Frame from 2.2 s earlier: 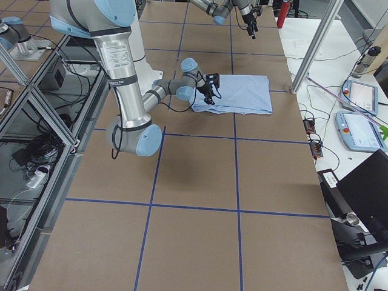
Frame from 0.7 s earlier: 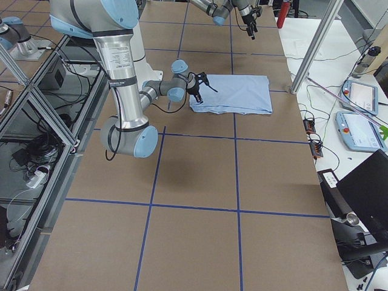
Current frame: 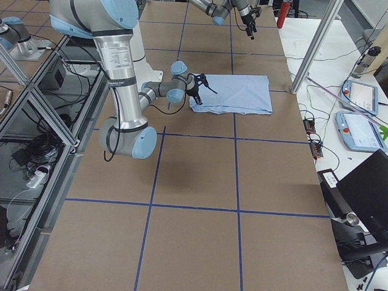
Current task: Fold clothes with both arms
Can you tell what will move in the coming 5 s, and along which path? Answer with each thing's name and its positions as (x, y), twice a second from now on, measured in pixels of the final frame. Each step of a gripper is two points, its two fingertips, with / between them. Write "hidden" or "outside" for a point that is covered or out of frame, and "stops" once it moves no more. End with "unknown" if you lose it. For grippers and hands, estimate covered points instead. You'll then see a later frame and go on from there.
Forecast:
robot's left gripper: (255, 33)/(253, 40) (255, 33)/(253, 40) (255, 33)/(253, 40) (255, 33)/(253, 40) (252, 35)/(250, 40) (227, 41)/(225, 44) (203, 51)/(203, 54) (192, 65)/(193, 68) (193, 72)/(194, 75) (193, 74)/(195, 78) (193, 75)/(195, 79)
robot's right gripper: (200, 102)/(201, 104) (200, 102)/(200, 103) (198, 105)/(198, 105) (194, 111)/(194, 111) (196, 96)/(197, 105) (201, 90)/(200, 103) (208, 91)/(205, 105) stops

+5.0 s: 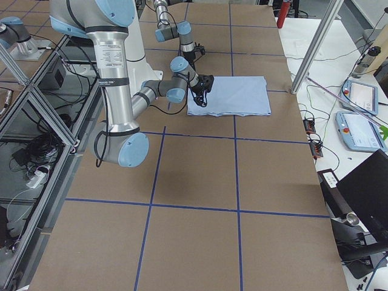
robot's right gripper: (210, 91)/(206, 104) (210, 91)/(206, 105) (210, 91)/(206, 105) (210, 91)/(206, 105) (210, 91)/(206, 105) (210, 92)/(206, 105) (209, 97)/(203, 109) (205, 99)/(198, 110) (200, 101)/(194, 110) stops

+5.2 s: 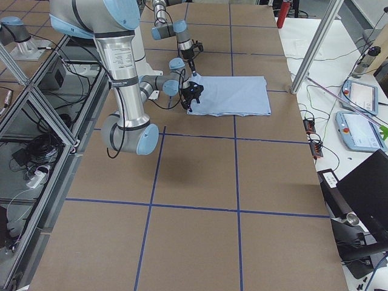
light blue shirt: (229, 96) (229, 96) (229, 96) (230, 96) (230, 95) (226, 93) (221, 91) (218, 92) (216, 94) stops
robot's left gripper: (195, 76)/(195, 76) (195, 76)/(195, 76) (195, 76)/(195, 76) (195, 75)/(195, 75) (195, 75)/(195, 75) (194, 70)/(194, 71) (187, 58)/(187, 58) (182, 48)/(182, 48) (197, 54)/(197, 54) (217, 64)/(217, 64) (223, 70)/(223, 70)
robot's right gripper: (198, 103)/(191, 111) (198, 104)/(191, 111) (198, 103)/(191, 111) (198, 103)/(193, 109) (196, 106)/(196, 106) (197, 97)/(197, 98) (190, 79)/(189, 79) (183, 74)/(182, 75) (193, 80)/(192, 81) (208, 88)/(207, 89) (219, 95)/(219, 95)

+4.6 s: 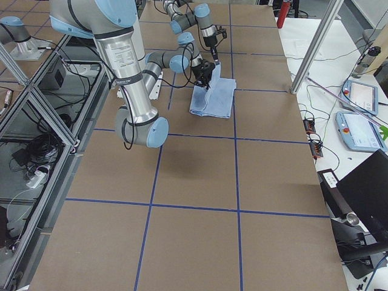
robot's left gripper: (218, 65)/(218, 65) (223, 71)/(223, 71) (224, 73)/(224, 73) (224, 73)/(224, 75) (224, 65)/(223, 71) (223, 64)/(222, 70) (223, 64)/(222, 70) (223, 64)/(222, 69) (223, 64)/(222, 70) (221, 69)/(221, 75) (224, 77)/(225, 84)
robot's right gripper: (209, 89)/(209, 90) (220, 96)/(220, 96) (224, 100)/(224, 100) (228, 97)/(224, 103) (220, 87)/(215, 97) (208, 88)/(207, 98) (210, 92)/(210, 101) (222, 97)/(222, 105) (248, 101)/(247, 110) (261, 99)/(260, 110) (260, 97)/(259, 108)

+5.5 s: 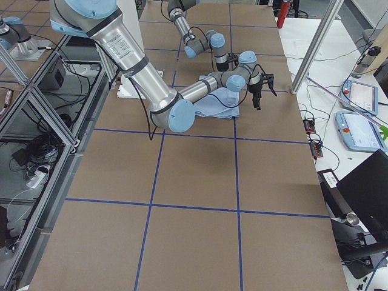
robot's left gripper: (226, 80)/(227, 87) (238, 73)/(239, 81) (242, 71)/(243, 79) (243, 64)/(244, 71) (229, 34)/(226, 42) (226, 14)/(222, 22) outside/(223, 3) outside outside outside outside
robot's right gripper: (260, 98)/(259, 109) (259, 99)/(258, 110) (258, 99)/(257, 110) (252, 99)/(251, 110) (246, 110)/(248, 124) (234, 136)/(239, 153) (216, 157)/(218, 177) (201, 172)/(200, 192) (195, 178)/(193, 198) stops

